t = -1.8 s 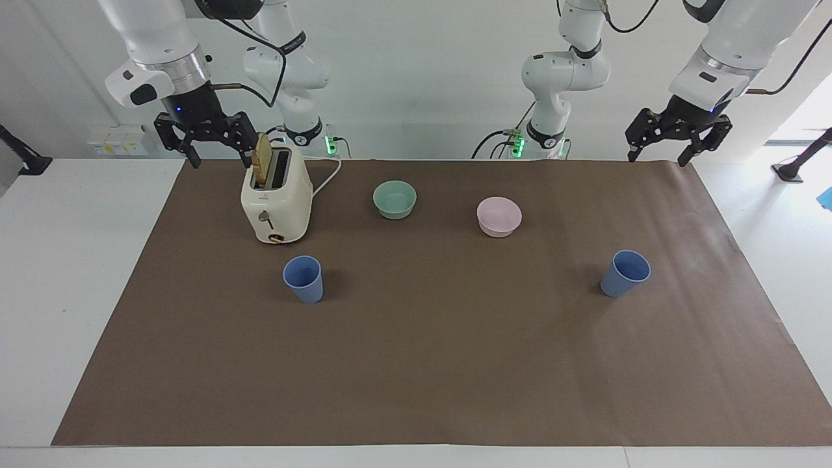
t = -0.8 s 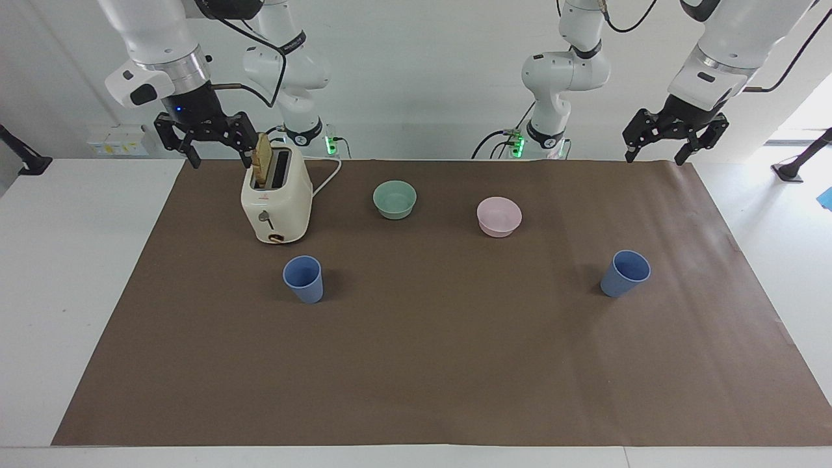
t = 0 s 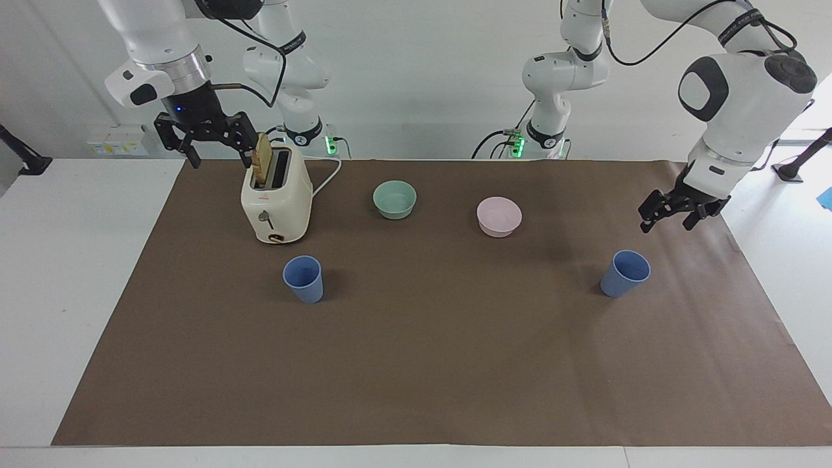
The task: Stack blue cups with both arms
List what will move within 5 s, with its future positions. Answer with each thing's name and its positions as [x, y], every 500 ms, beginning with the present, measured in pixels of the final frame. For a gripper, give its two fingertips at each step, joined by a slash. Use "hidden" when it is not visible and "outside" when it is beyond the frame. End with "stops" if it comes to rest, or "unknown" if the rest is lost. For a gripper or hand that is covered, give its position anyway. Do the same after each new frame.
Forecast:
blue cup: [625, 273] [625, 273] [625, 273] [630, 274] [611, 271] [504, 256] [451, 263] [444, 268] stops
robot's left gripper: [647, 231]/[687, 228] [636, 260]/[671, 256] [628, 265]/[659, 261] [642, 270]/[644, 270] [645, 264]/[646, 264] [520, 248]/[522, 248] [460, 258]/[462, 257] [458, 264]/[460, 264] [458, 268]/[460, 267] [464, 266]/[493, 262] [536, 243]/[575, 240]
robot's right gripper: [199, 165]/[246, 165] [199, 165]/[246, 165] [199, 165]/[246, 165] [199, 165]/[246, 165] [199, 165]/[246, 165] [199, 165]/[246, 165] [199, 165]/[246, 165] [199, 165]/[246, 165] [199, 165]/[246, 165] [198, 166]/[246, 166] [213, 191]/[260, 190]

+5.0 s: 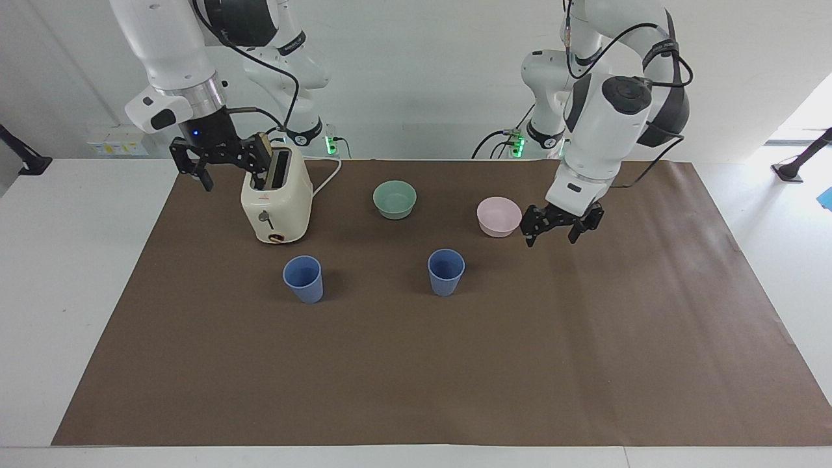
blue cup: [304, 278] [304, 278] [304, 278] [304, 278] [306, 278] [315, 276] [326, 267] [385, 257] [431, 246] [449, 243] [451, 248]
robot's left gripper: [534, 244]/[573, 241] [588, 226]/[630, 228] [617, 191]/[662, 196] [629, 164]/[677, 168] [631, 161]/[679, 165] [628, 160]/[675, 163] stops
robot's right gripper: [212, 190]/[259, 188] [238, 237]/[279, 236] [254, 263]/[292, 261] [262, 274]/[299, 271] [277, 278]/[296, 276] [299, 275]/[301, 275] [307, 264]/[308, 265] [370, 251]/[372, 251] [409, 244]/[411, 244] [434, 240]/[436, 240] [431, 246]/[433, 246]

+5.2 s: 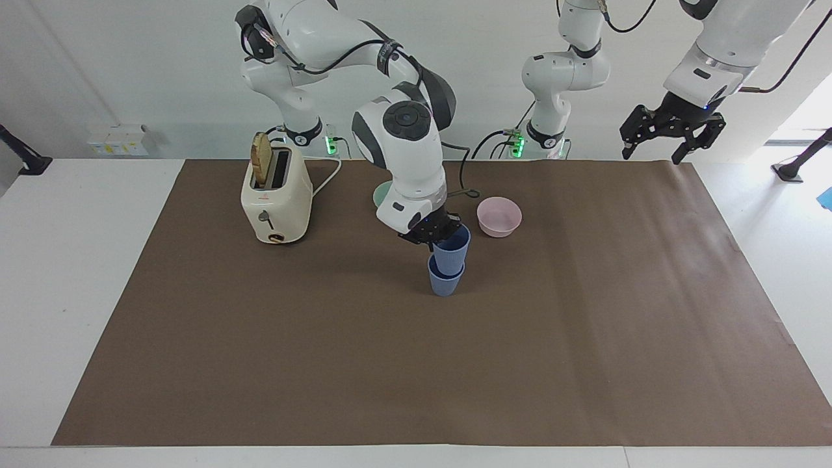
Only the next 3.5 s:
blue cup: [450, 250] [448, 255] [447, 264] stops
robot's right gripper: [432, 249]/[433, 249] [430, 252]/[432, 252] [422, 257]/[439, 255] [402, 258]/[442, 253] [346, 246]/[390, 246] [293, 224]/[340, 225] [227, 189]/[278, 192] [195, 190]/[246, 193]

